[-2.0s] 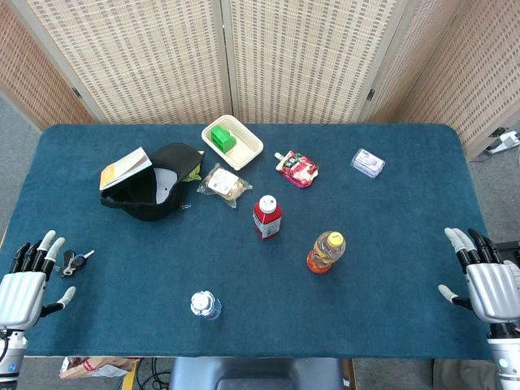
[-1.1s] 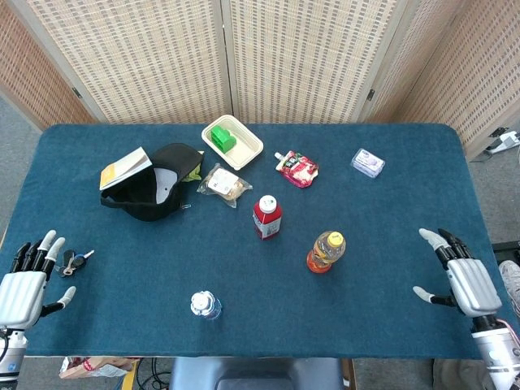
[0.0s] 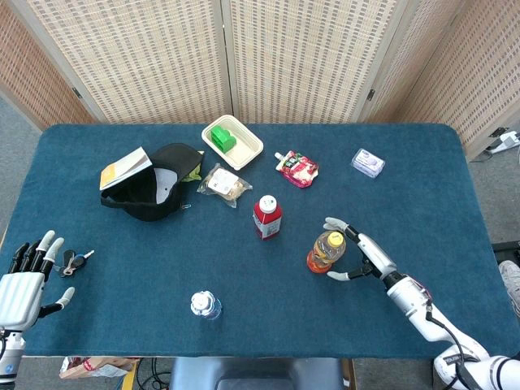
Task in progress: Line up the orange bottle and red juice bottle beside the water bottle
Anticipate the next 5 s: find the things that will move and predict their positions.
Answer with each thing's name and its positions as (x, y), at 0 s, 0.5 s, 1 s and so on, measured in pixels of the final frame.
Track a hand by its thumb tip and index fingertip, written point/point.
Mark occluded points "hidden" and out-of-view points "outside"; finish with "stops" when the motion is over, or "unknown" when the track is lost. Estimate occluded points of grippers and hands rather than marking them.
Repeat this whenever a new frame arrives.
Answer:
orange bottle with yellow cap: (326, 252) (322, 253) (307, 271) (274, 291) (258, 301) (254, 302) (249, 305) stops
left robot hand: (72, 288)/(62, 239) (70, 288)/(59, 239) (72, 287)/(62, 237) (70, 287)/(59, 238) (67, 289)/(55, 240) stops
right robot hand: (328, 274)/(324, 226) (314, 269)/(306, 238) (301, 283)/(291, 262) (270, 305)/(257, 286) (254, 317)/(241, 298) (250, 319)/(236, 299) (250, 323)/(232, 293) (259, 315)/(241, 278) (282, 301)/(264, 245) (301, 265)/(295, 206) (284, 244)/(284, 190)

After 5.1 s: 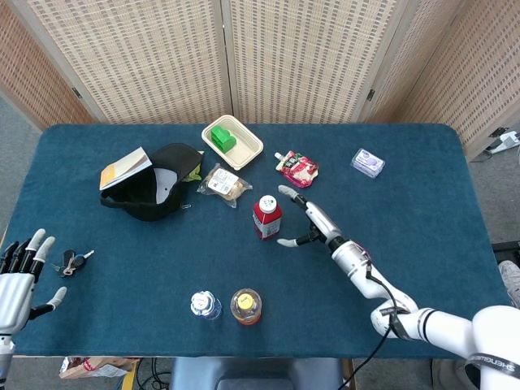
red juice bottle with white cap: (266, 218) (266, 218) (269, 224) (281, 253) (292, 285) (295, 297) (294, 301) (294, 303) (298, 298) stops
right robot hand: (279, 241)/(279, 188) (260, 239)/(259, 196) (264, 237)/(257, 209) (279, 270)/(266, 241) (292, 305)/(275, 275) (295, 317)/(278, 287) (294, 320)/(278, 291) (295, 320)/(281, 292) (300, 316)/(284, 286) (302, 317)/(280, 274) (328, 297)/(310, 241)

